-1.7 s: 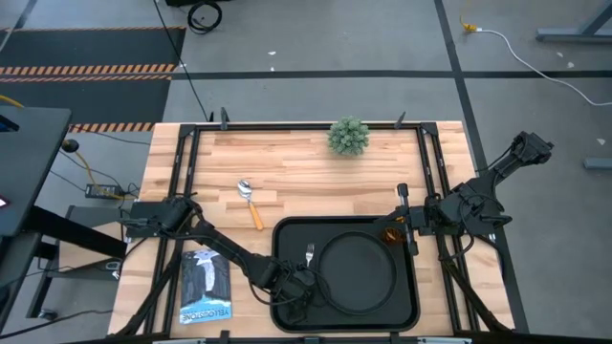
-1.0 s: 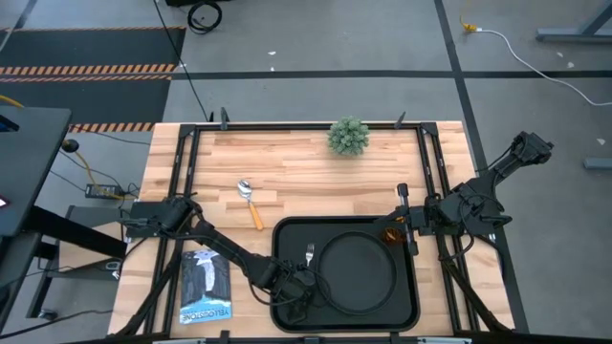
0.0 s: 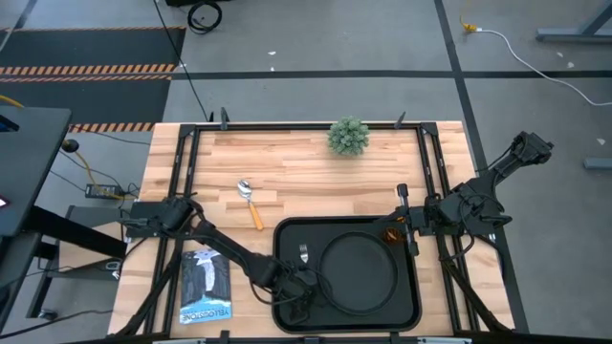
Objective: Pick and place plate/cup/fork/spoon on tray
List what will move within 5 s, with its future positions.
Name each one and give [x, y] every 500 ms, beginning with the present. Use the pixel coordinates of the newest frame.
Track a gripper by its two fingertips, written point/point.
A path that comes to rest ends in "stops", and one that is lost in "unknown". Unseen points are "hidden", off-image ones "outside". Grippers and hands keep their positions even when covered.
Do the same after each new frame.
robot's left gripper: [303, 297]/[304, 300] [288, 255]/[290, 257] [256, 229]/[257, 229] [244, 211]/[245, 211] [253, 203]/[262, 203] [266, 191]/[276, 192] [258, 199]/[267, 198] [251, 206]/[260, 206] [248, 209]/[259, 208] [251, 211]/[257, 212] [253, 211]/[257, 212]

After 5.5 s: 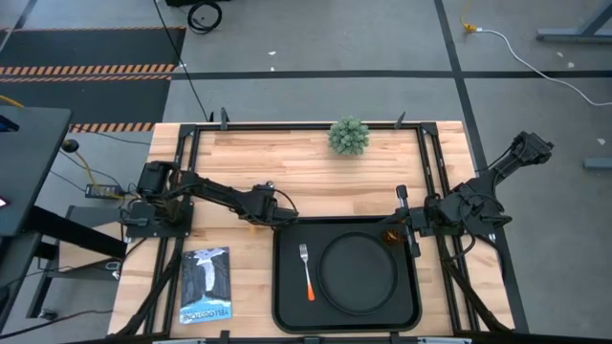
spoon with light orange handle: [262, 206] [278, 215] [291, 247] [303, 269] [312, 286] [306, 288] stops
robot's left gripper: [259, 209]/[263, 211] [277, 220]/[281, 222] [291, 253]/[294, 254] [312, 273]/[315, 274] [305, 270]/[306, 270] [309, 273]/[315, 277] [309, 282]/[315, 287] [301, 287]/[311, 297] [303, 283]/[312, 293] [305, 282]/[312, 290] [308, 284]/[310, 287]

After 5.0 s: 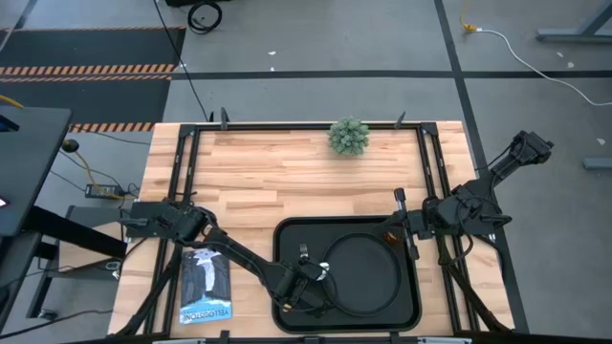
spoon with light orange handle: [307, 287] [293, 284] [290, 286] [291, 280] stops
robot's left gripper: [308, 284]/[310, 287] [295, 275]/[298, 278] [290, 278]/[293, 280] [288, 272]/[291, 273] [292, 274]/[295, 275] [294, 274]/[298, 274] [293, 272]/[301, 273] [296, 267]/[303, 268] [294, 267]/[301, 268] [297, 267]/[298, 268] [294, 269]/[295, 269]
robot's right gripper: [373, 229]/[373, 229] [373, 229]/[373, 229] [373, 230]/[373, 229] [373, 230]/[373, 229] [374, 234]/[374, 233] [382, 251]/[382, 251] [385, 256]/[385, 256] stops

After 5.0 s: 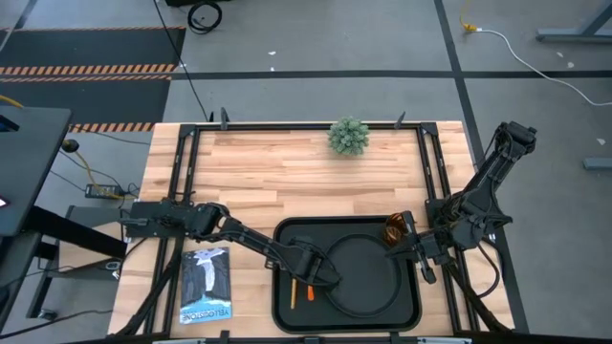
robot's left gripper: [294, 269]/[295, 269] [287, 267]/[287, 267] [288, 266]/[288, 267] [292, 266]/[295, 267] [292, 267]/[300, 269] [290, 280]/[296, 286] [291, 285]/[295, 292] [298, 284]/[302, 289] [293, 277]/[300, 282] [293, 276]/[300, 281] [287, 274]/[294, 279]

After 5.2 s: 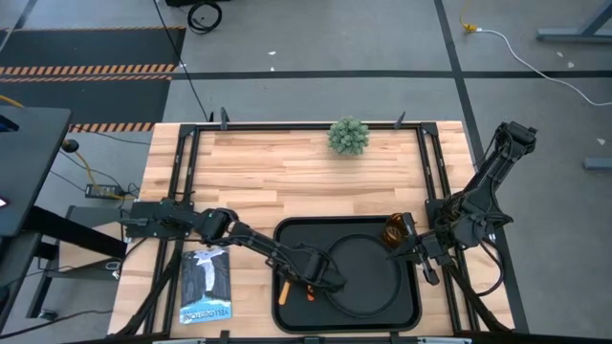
spoon with light orange handle: [291, 276] [293, 277] [295, 277] [298, 275] [301, 273] stops
robot's left gripper: [286, 274]/[292, 279] [288, 277]/[295, 281] [293, 279]/[298, 280] [295, 278]/[300, 280] [297, 275]/[303, 277] [301, 275]/[307, 276] [302, 272]/[308, 273] [301, 269]/[309, 270] [301, 258]/[309, 263] [314, 240]/[320, 247] [316, 238]/[320, 245]

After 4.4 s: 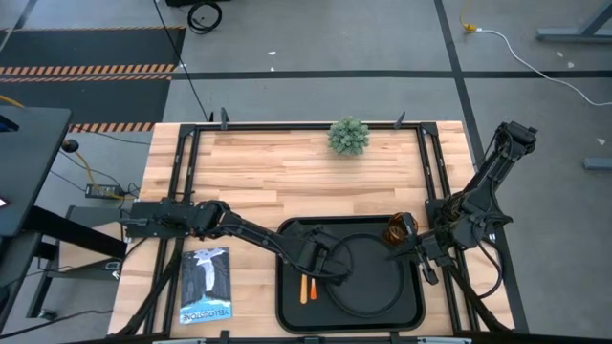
robot's left gripper: [311, 242]/[316, 248] [320, 237]/[324, 244] [311, 234]/[315, 240] [307, 231]/[312, 237] [303, 233]/[308, 239] [312, 235]/[316, 242] [310, 267]/[313, 274] [311, 267]/[314, 275] [309, 268]/[312, 276] [310, 266]/[314, 273] [306, 257]/[307, 260]

